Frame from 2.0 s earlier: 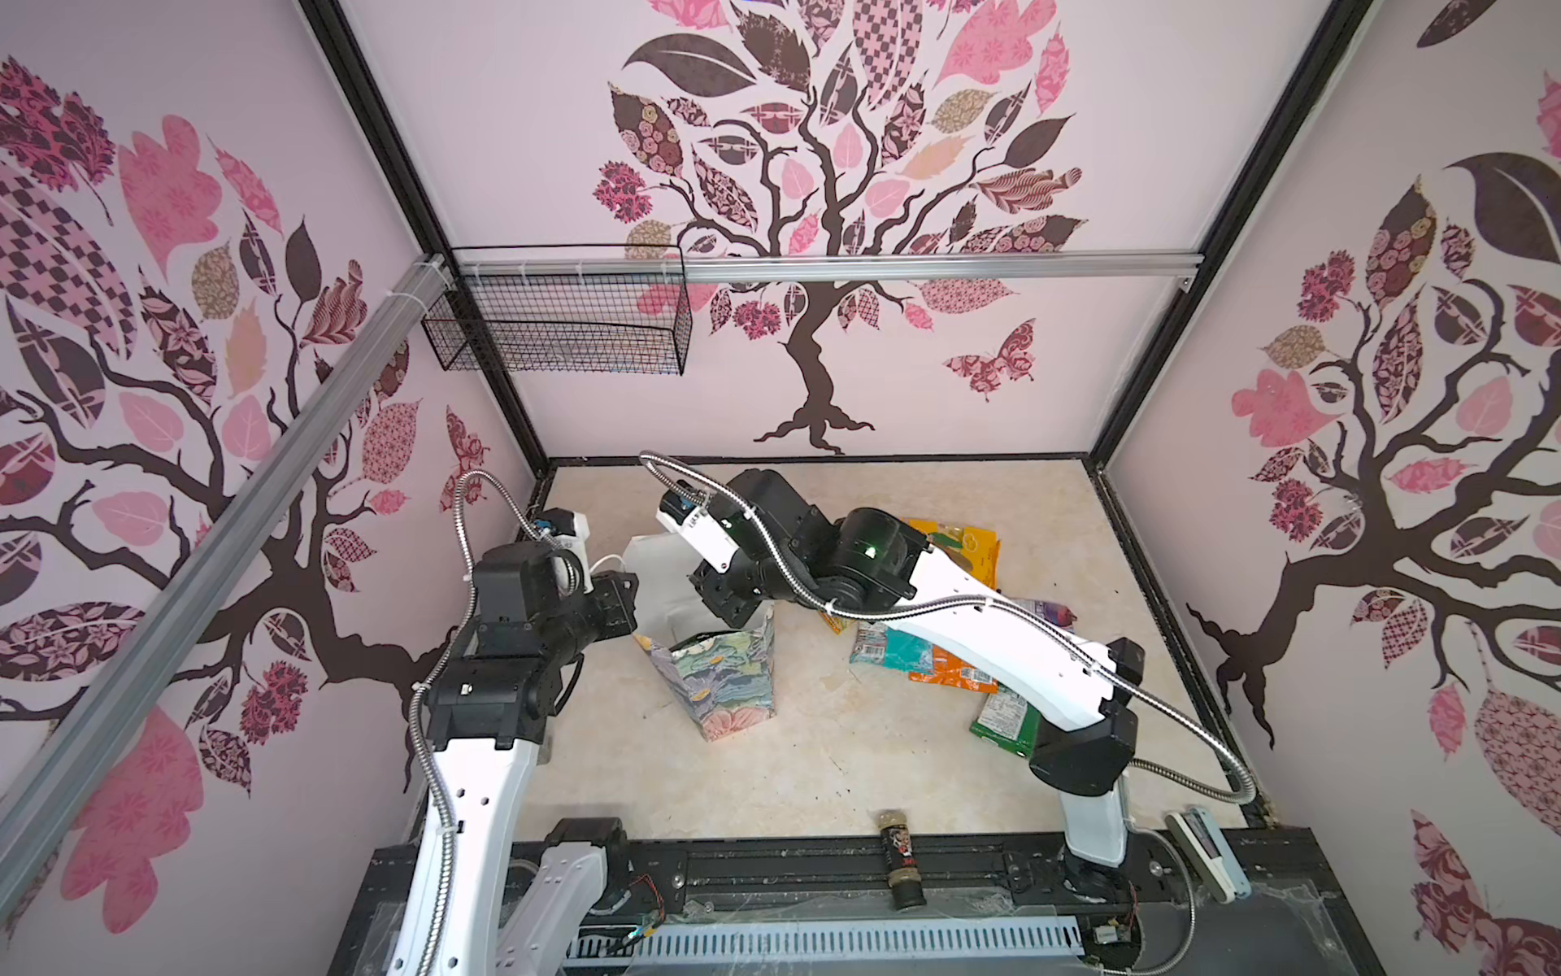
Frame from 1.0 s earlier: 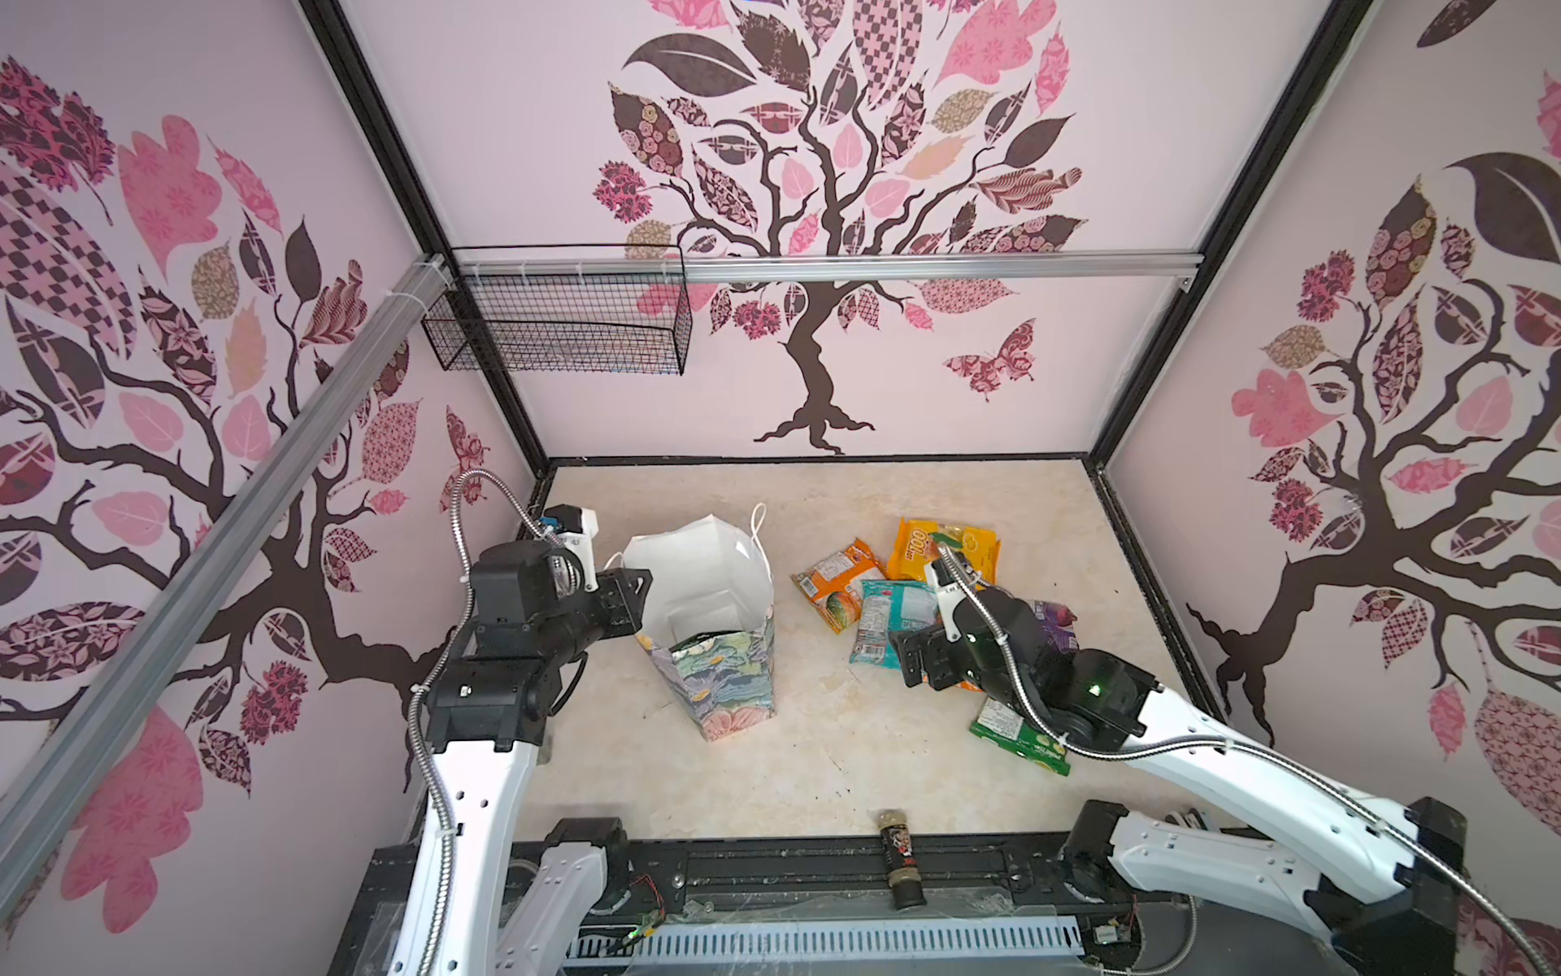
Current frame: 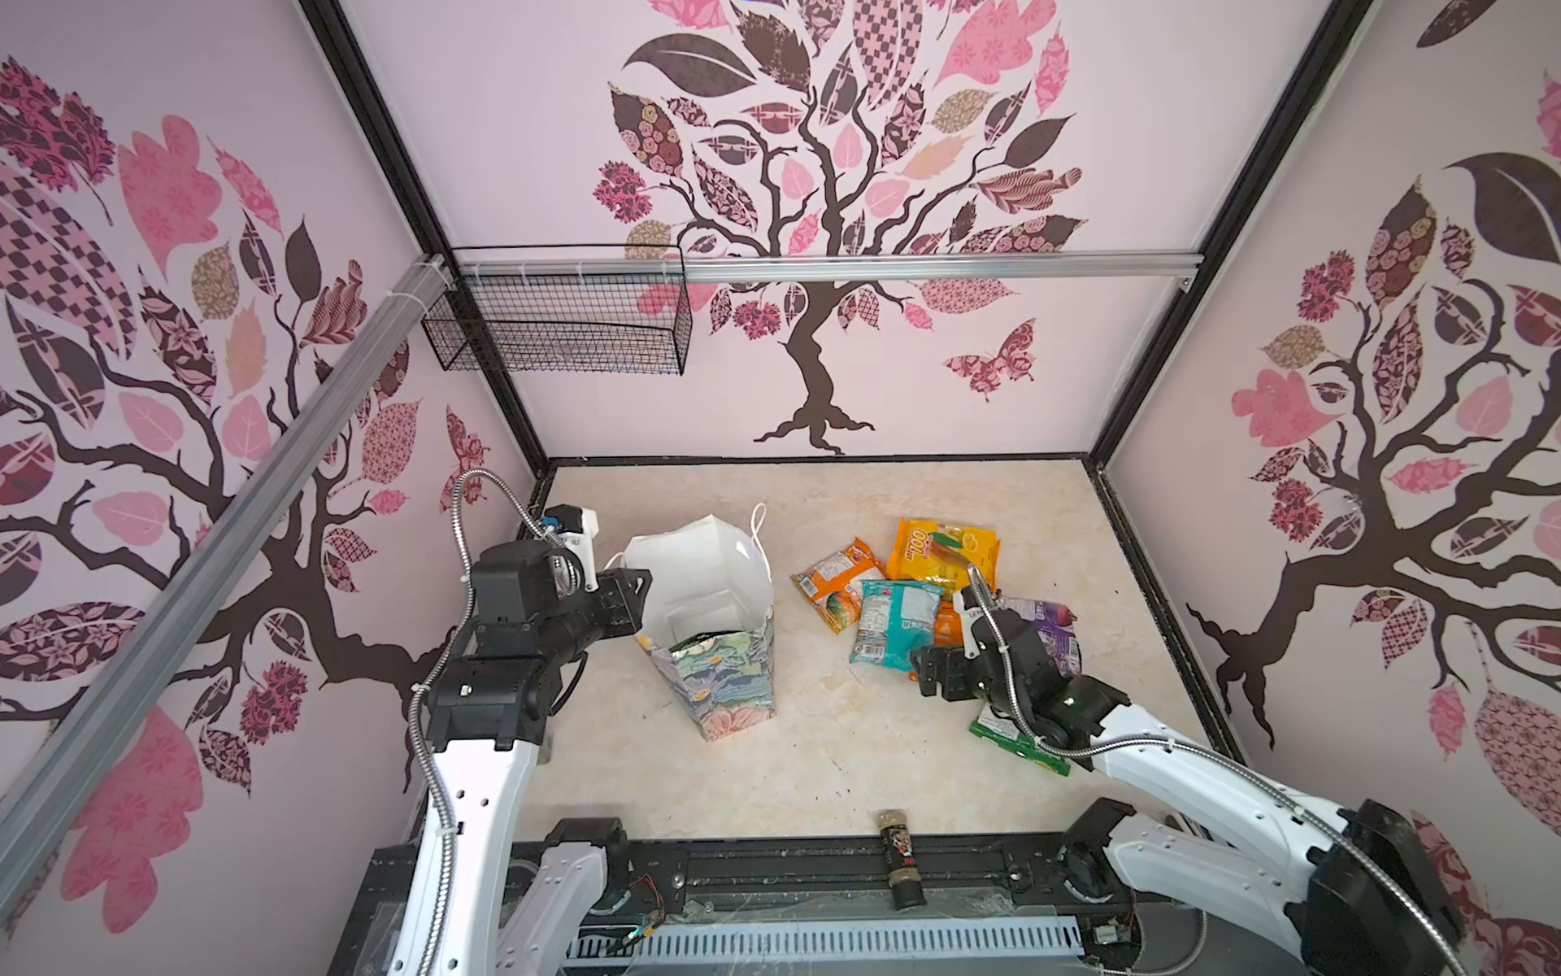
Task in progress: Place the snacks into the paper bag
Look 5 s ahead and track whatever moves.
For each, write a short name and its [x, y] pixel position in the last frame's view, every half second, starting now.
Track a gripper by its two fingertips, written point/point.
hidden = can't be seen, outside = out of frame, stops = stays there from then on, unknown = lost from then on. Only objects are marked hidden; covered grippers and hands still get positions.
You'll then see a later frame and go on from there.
right gripper: [912, 656]/[922, 695] [902, 661]/[917, 700] [902, 651]/[917, 686] [900, 651]/[915, 683] [909, 653]/[916, 679] [915, 654]/[917, 673] [910, 654]/[915, 669] [912, 644]/[917, 656] [904, 657]/[916, 675] [895, 670]/[915, 694] [889, 677]/[911, 704]

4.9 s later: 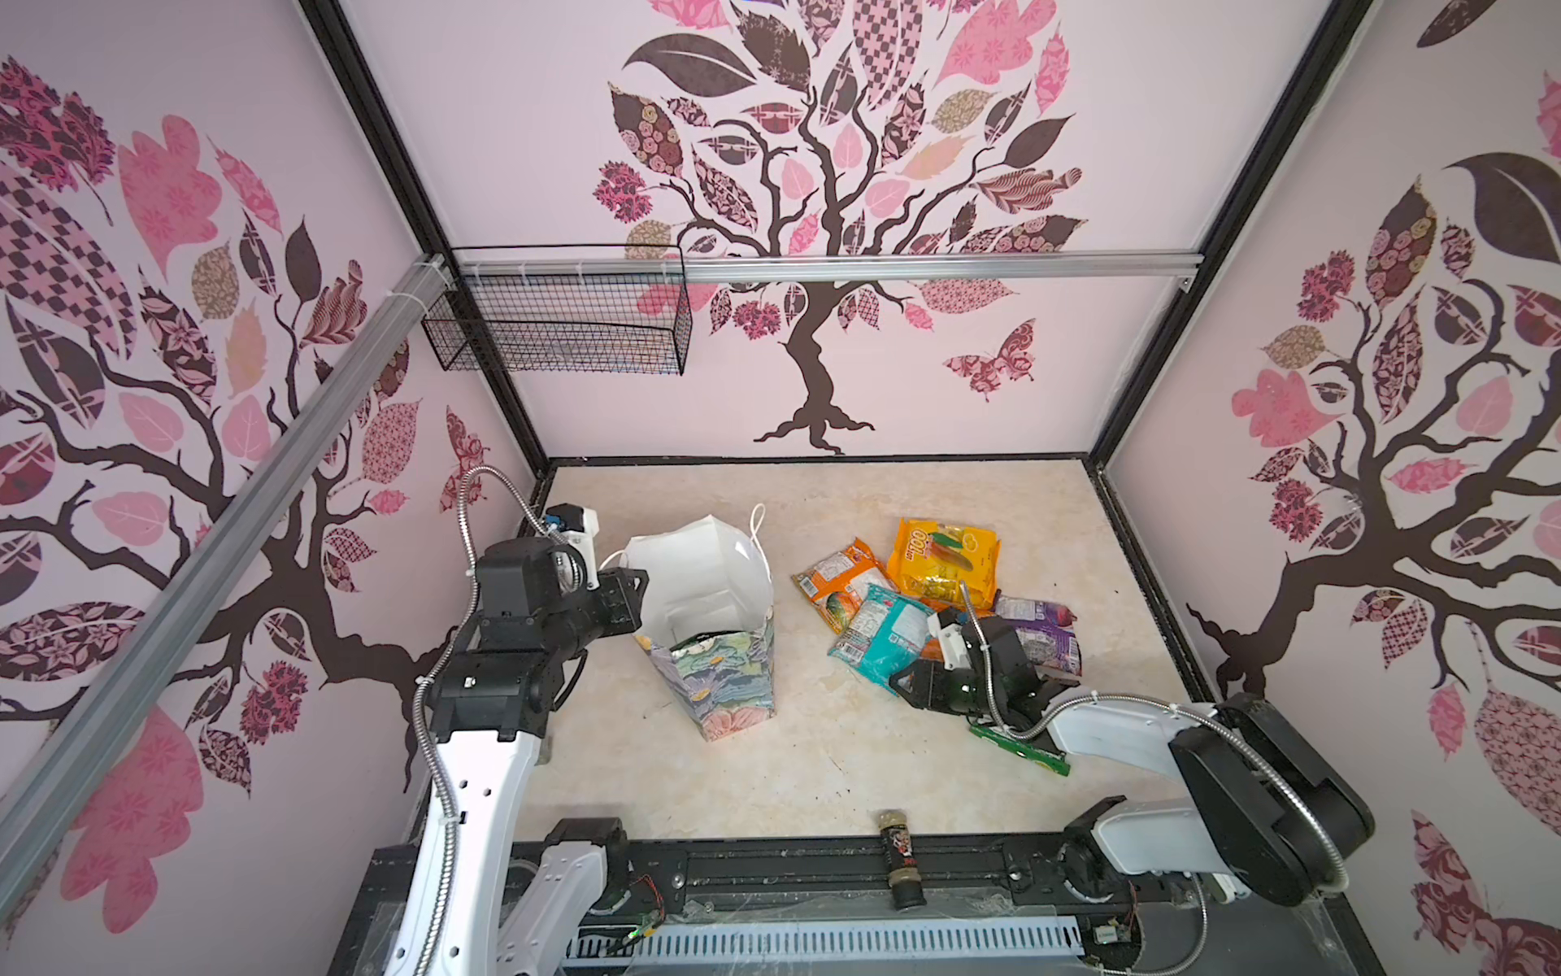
teal snack pouch: [885, 637] [885, 637] [882, 639] [884, 642] [896, 644] [908, 644] [900, 636] [901, 619] [884, 607] [862, 596] [831, 587]
right gripper: [890, 678]/[912, 705] [883, 673]/[905, 700] [886, 675]/[905, 697] [890, 677]/[902, 690] [897, 668]/[903, 675] [902, 655]/[907, 663] [889, 642]/[894, 650] [889, 624]/[894, 631] [871, 615]/[876, 623] [848, 610]/[851, 617] [818, 604]/[820, 611]

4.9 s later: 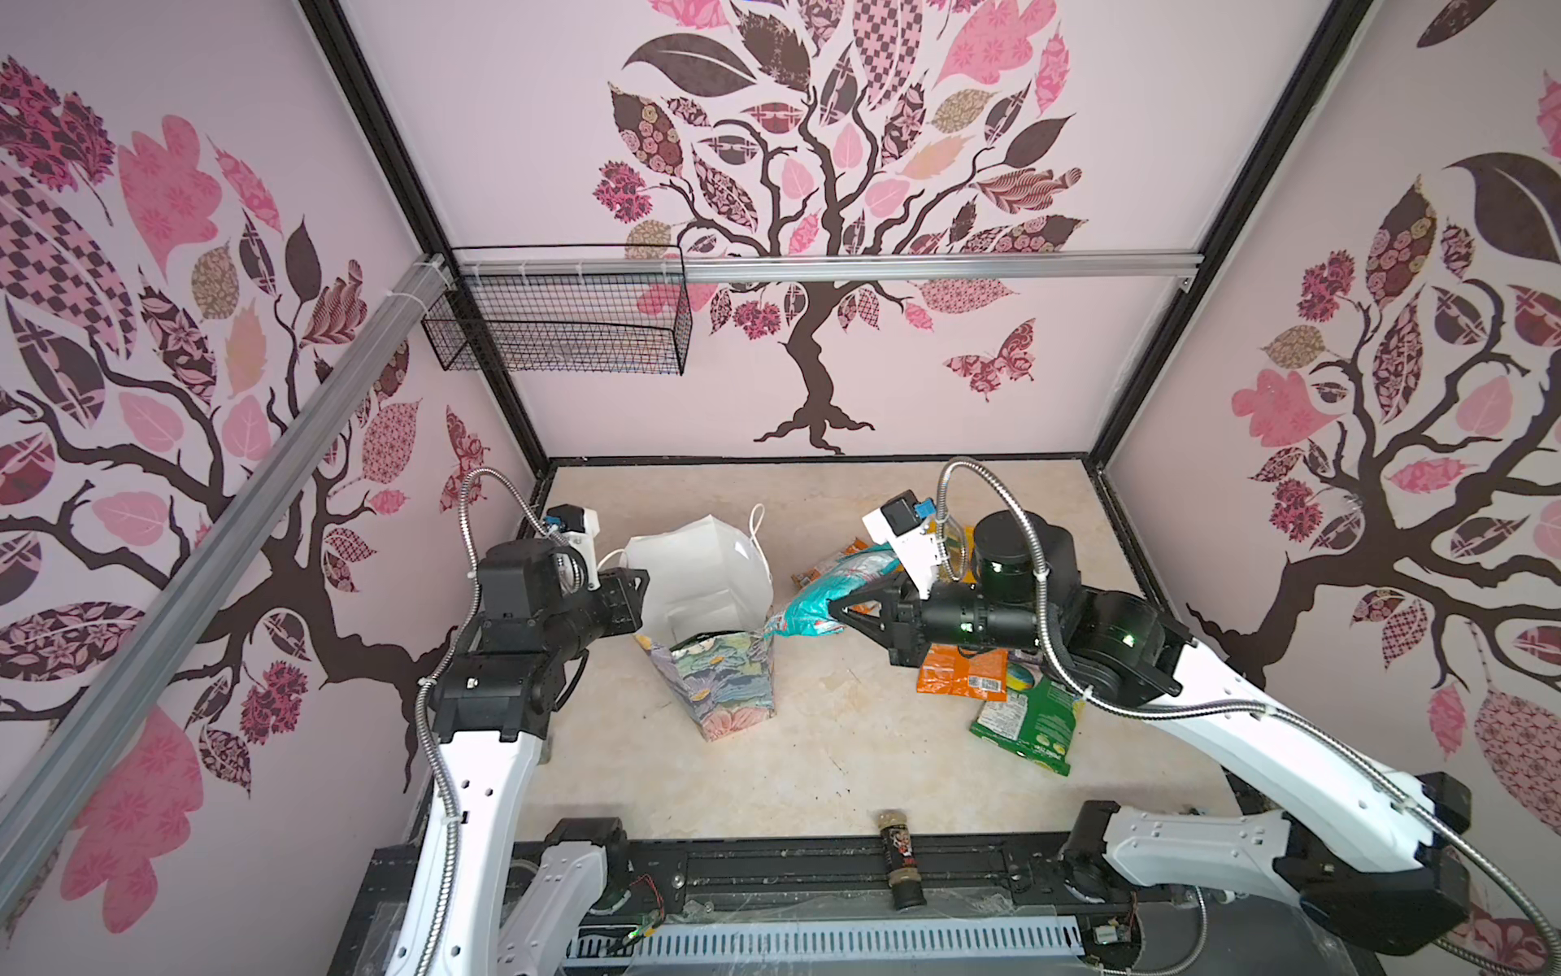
teal snack pouch: [844, 588] [780, 581] [724, 569] [706, 570] [705, 573] [705, 583] [704, 598] [702, 612] stops
right gripper: [829, 605]/[832, 612] [771, 598]/[773, 605] [712, 580]/[716, 587] [691, 579]/[696, 586] [690, 581]/[694, 588] [692, 590]/[697, 598] [691, 597]/[698, 604] [689, 598]/[703, 612] [685, 592]/[719, 627] [692, 588]/[728, 624] [738, 576]/[773, 622]

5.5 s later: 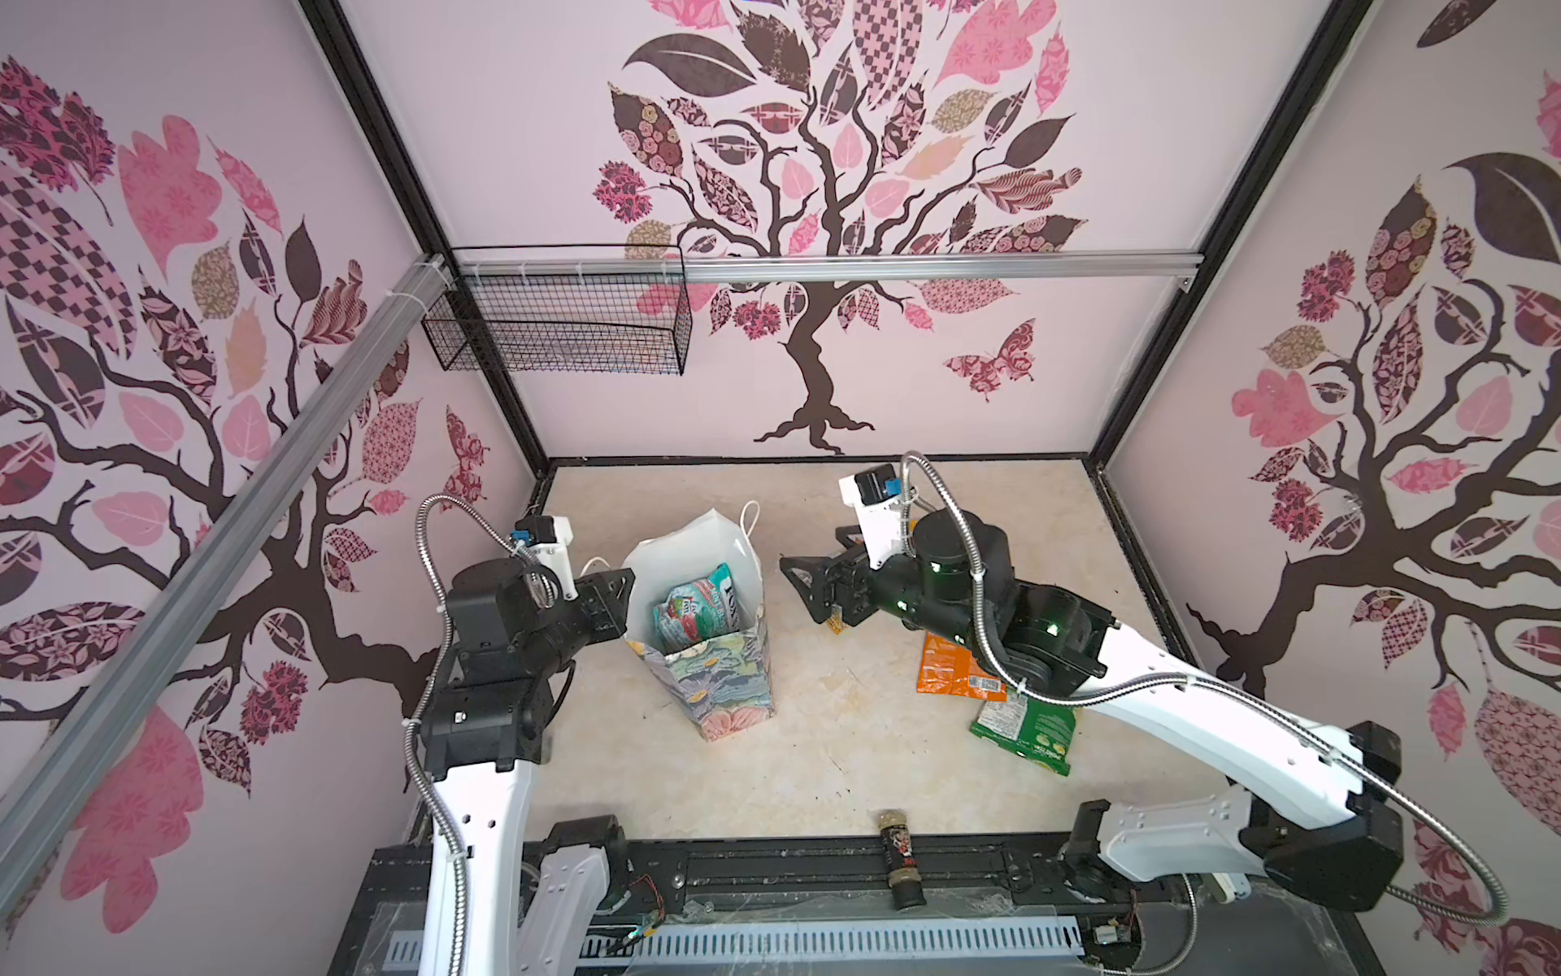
large orange snack pouch: [963, 654] [963, 654] [963, 654] [963, 654] [963, 654] [962, 654] [943, 654] [918, 654] stops
right gripper: [783, 564]/[817, 620] [882, 569]/[890, 616] [951, 575]/[944, 613] [979, 594]/[969, 630] [960, 610]/[955, 646] [956, 617]/[951, 654] [943, 621]/[940, 658] [912, 622]/[907, 653] [918, 624]/[914, 654] [934, 627]/[932, 656] [941, 673]/[941, 708]

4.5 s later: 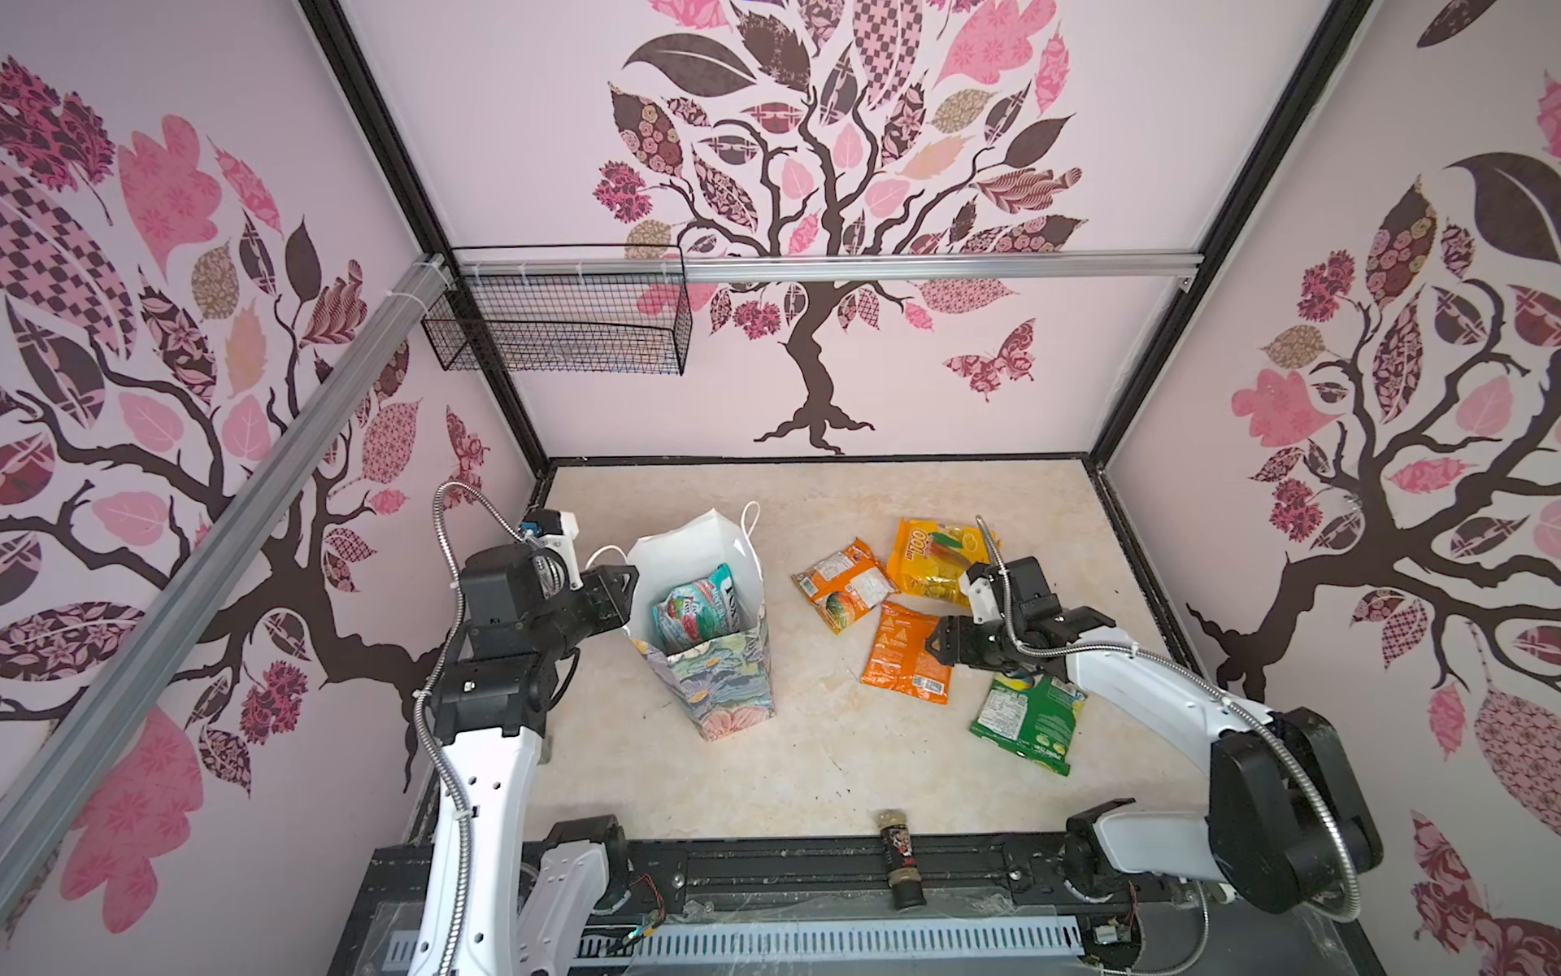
right gripper: [934, 627]/[932, 656] [941, 673]/[941, 708] [929, 671]/[939, 700] [929, 676]/[941, 700] [934, 677]/[943, 695] [935, 677]/[942, 688] [934, 669]/[941, 680] [935, 671]/[947, 692] [930, 680]/[945, 704] [931, 677]/[942, 694] [935, 664]/[942, 673]

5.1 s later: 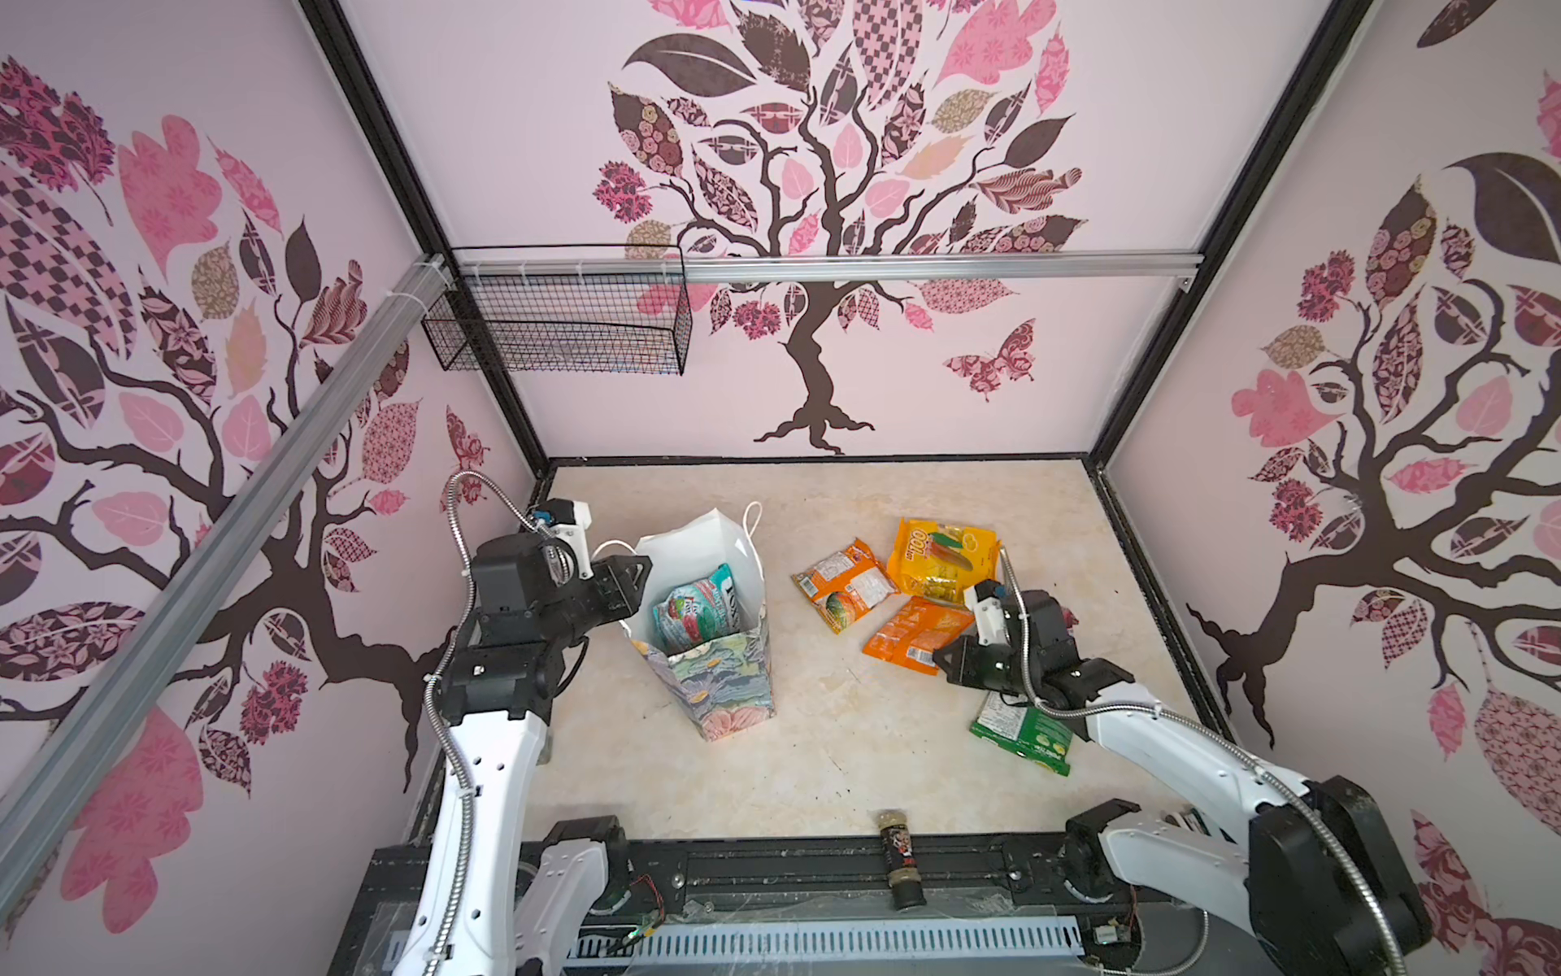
large orange snack pouch: [920, 634] [903, 557] [879, 482] [814, 447] [743, 500] [699, 536] [682, 568] [682, 581] [690, 578] [694, 582] [688, 594]
left gripper: [651, 559]/[651, 569] [651, 560]/[651, 570] [649, 563]/[649, 573] [638, 571]/[638, 581] [637, 571]/[637, 581] [634, 574]/[634, 584] [626, 580]/[626, 590] [623, 586]/[623, 596] [614, 588]/[618, 603] stops
right gripper: [932, 654]/[939, 661] [920, 564]/[925, 572] [897, 480]/[902, 488] [828, 442]/[833, 450] [764, 492]/[769, 499] [727, 527]/[732, 534] [704, 550]/[708, 558] [695, 554]/[700, 561] [702, 549]/[706, 556] [700, 555]/[705, 562] [690, 564]/[711, 593]

